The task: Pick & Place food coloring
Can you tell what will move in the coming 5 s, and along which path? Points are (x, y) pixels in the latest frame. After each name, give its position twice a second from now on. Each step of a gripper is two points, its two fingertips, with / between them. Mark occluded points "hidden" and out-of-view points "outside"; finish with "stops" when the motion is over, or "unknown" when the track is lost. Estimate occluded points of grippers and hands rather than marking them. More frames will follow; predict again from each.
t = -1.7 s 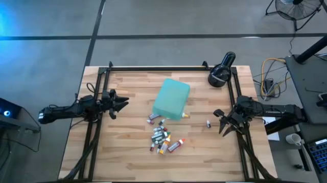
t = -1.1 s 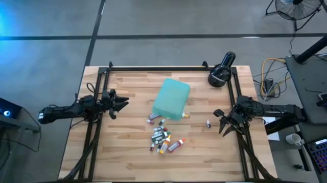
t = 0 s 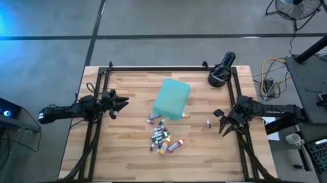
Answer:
robot's right gripper: (222, 136)/(219, 134) (222, 136)/(219, 134) (213, 128)/(211, 125) (203, 105)/(203, 103) (196, 104)/(197, 101) (191, 103)/(192, 102) (186, 110)/(186, 109) (183, 105)/(184, 105) (177, 102)/(177, 101) (186, 96)/(186, 95) (178, 102)/(178, 102)

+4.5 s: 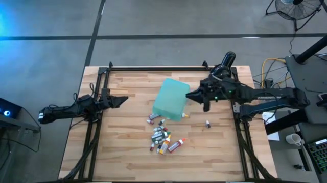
robot's left gripper: (129, 98)/(129, 98) (130, 106)/(130, 106) (128, 99)/(127, 99) (123, 86)/(123, 86) (133, 95)/(134, 96) (141, 95)/(142, 98) (148, 90)/(150, 92) (149, 90)/(150, 92) (149, 89)/(151, 92) (153, 91)/(154, 94) (158, 90)/(158, 93)
robot's right gripper: (186, 96)/(186, 95) (178, 102)/(178, 102) (178, 77)/(179, 76) (174, 99)/(175, 99) (183, 109)/(184, 109) (194, 113)/(195, 113) (196, 119)/(197, 118) (189, 117)/(191, 115) (189, 116)/(195, 112) (186, 106)/(191, 108) (184, 106)/(189, 108)

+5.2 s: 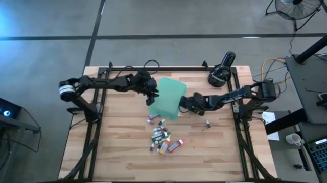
green plastic tub: (168, 98) (165, 97) (158, 98) (156, 97) (155, 95) (153, 93) (158, 91) (164, 89) (168, 88) stops
large purple bottle: (156, 115) (156, 114) (167, 121) (167, 121) (167, 120) (168, 118) stops
small dark bottle: (161, 122) (161, 122) (177, 121) (178, 122) (179, 122) (179, 122) (179, 123) (179, 123) (179, 123) hidden hidden
robot's left gripper: (159, 92)/(159, 95) (154, 94)/(155, 97) (152, 95)/(153, 98) (141, 84)/(142, 87) (140, 90)/(142, 92) (138, 94)/(140, 96) (141, 93)/(143, 96) (134, 93)/(136, 96) (134, 96)/(136, 99) stops
robot's right gripper: (182, 106)/(186, 108) (177, 99)/(182, 101) (161, 89)/(166, 88) (168, 96)/(174, 96) (171, 100)/(177, 101) (166, 98)/(171, 97) (149, 94)/(153, 91) (156, 95)/(161, 91) (177, 115)/(181, 110) (180, 117)/(185, 113) (183, 117)/(186, 114)

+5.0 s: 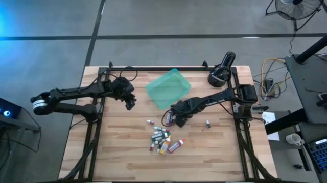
robot's right gripper: (183, 117)/(186, 114) (188, 120)/(190, 118) (202, 137)/(205, 136) (217, 153)/(221, 151) (222, 153)/(225, 151) (218, 151)/(223, 147) (205, 145)/(210, 138) (190, 143)/(186, 136) (182, 146)/(179, 139) (181, 145)/(178, 138) (183, 143)/(181, 140)

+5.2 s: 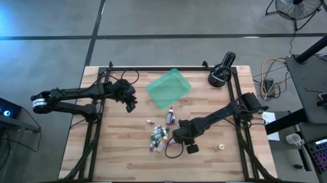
large red bottle: (176, 141) hidden (205, 142) (208, 147) stops
robot's left gripper: (136, 99)/(137, 101) (138, 98)/(139, 100) (137, 99)/(139, 101) (137, 101)/(138, 103) (137, 101)/(138, 103) (136, 101)/(138, 104) (136, 102)/(138, 104) (137, 101)/(138, 104) (139, 100)/(140, 102) (144, 108)/(143, 111) (149, 118)/(149, 121)
robot's right gripper: (186, 141)/(185, 139) (199, 144)/(200, 144) (209, 145)/(211, 144) (210, 145)/(211, 144) (202, 135)/(203, 134) (178, 118)/(178, 117) (197, 123)/(200, 120) (203, 122)/(209, 122) stops

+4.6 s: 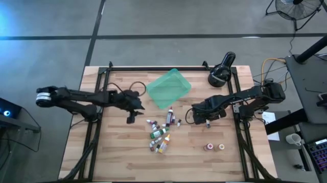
small pink bottle: (150, 122) (150, 122) (150, 122) (150, 121) (148, 117) hidden hidden hidden hidden (119, 111) hidden
robot's left gripper: (145, 111)/(144, 114) (149, 118)/(148, 121) (150, 119)/(149, 122) (150, 121)/(150, 121) (137, 114)/(137, 114) (114, 106)/(114, 107) (114, 108)/(114, 109) (116, 108)/(116, 110) (120, 108)/(119, 110) (137, 112)/(136, 115) (151, 119)/(151, 122)

